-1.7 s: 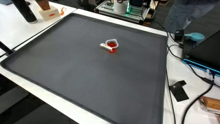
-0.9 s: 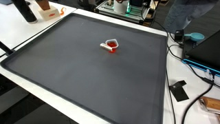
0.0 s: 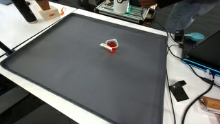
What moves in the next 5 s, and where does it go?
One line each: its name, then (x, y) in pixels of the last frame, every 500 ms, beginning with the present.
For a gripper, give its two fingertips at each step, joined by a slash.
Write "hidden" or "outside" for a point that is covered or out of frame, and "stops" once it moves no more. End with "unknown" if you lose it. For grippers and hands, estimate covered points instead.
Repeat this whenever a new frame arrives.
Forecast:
cream plastic spoon: hidden hidden hidden hidden hidden hidden hidden (117, 13) (116, 21) (115, 30) (115, 32)
gripper: outside outside outside outside outside outside outside (113, 5)/(116, 4) (109, 17)/(112, 16) (109, 24)/(111, 23) (110, 26)/(112, 25)

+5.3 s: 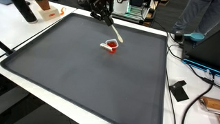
cream plastic spoon: (116, 32) (120, 28) (119, 22) (113, 20) (110, 20) (106, 21) (99, 23) (93, 26) (94, 29) (94, 33) (92, 36)
gripper: (111, 26)/(113, 24) (115, 21)/(117, 19) (115, 12)/(117, 12) (112, 8)/(115, 9) (111, 10)/(114, 10) (106, 10)/(109, 11) (102, 12)/(104, 14) (98, 19)/(99, 21) (99, 24)/(100, 26) (100, 28)/(101, 30) (98, 29)/(100, 32)

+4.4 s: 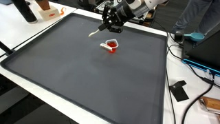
cream plastic spoon: (95, 32) (93, 35) (91, 38) (88, 35) (93, 27) (103, 18) (110, 14) (114, 13) (116, 14) (116, 19) (114, 25)
gripper: (100, 27)/(101, 30) (99, 29)/(100, 31) (96, 32)/(97, 34) (92, 28)/(94, 30) (95, 17)/(97, 19) (104, 5)/(106, 6) outside outside outside (114, 7)/(117, 7) (108, 16)/(111, 16)

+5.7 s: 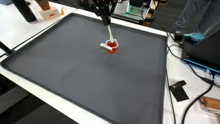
cream plastic spoon: (110, 33) (108, 36) (109, 39) (109, 40) (108, 40) (110, 40) (111, 38) (111, 37) (110, 36) (109, 34) (108, 26)
dollop of red sauce: hidden hidden hidden hidden hidden hidden (116, 46) (116, 45) (115, 44) (115, 42) (115, 34)
gripper: (107, 25)/(109, 24) (105, 29)/(107, 29) (106, 31)/(108, 31) (105, 32)/(107, 32) (104, 33)/(106, 32) (106, 32)/(108, 32) (106, 32)/(108, 31) (106, 32)/(108, 31) (104, 31)/(105, 30) (103, 28)/(104, 27) (100, 19)/(101, 17)

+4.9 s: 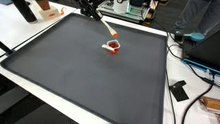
cream plastic spoon: (108, 27) (104, 17) (97, 15) (89, 15) (81, 14) (83, 19) (84, 24) (85, 25) (88, 24) (91, 22) (89, 23)
dollop of red sauce: (115, 35) (113, 26) (105, 25) (96, 25) (88, 25) (87, 30) (87, 35) (90, 46) stops
gripper: (101, 20)/(102, 19) (96, 9)/(97, 7) (88, 2)/outside outside (74, 5)/(75, 4) (75, 10)/(76, 10) (79, 14)/(81, 15) (81, 16)/(83, 16) (84, 14)/(86, 14) (89, 10)/(92, 11) (90, 9)/(93, 11)

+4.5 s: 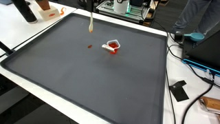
cream plastic spoon: (91, 22) (89, 23) (87, 24) (88, 29) (89, 34) (89, 38) (90, 38) (92, 37) (94, 34) (97, 30) (99, 26)
gripper: (89, 10)/(92, 11) (90, 9)/(92, 11) (91, 15)/(93, 17) (91, 23)/(93, 25) (94, 28)/(95, 30) (95, 33)/(96, 35) (94, 34)/(96, 36) (96, 32)/(98, 34) (96, 26)/(98, 28) (97, 21)/(99, 23) (96, 16)/(99, 17)

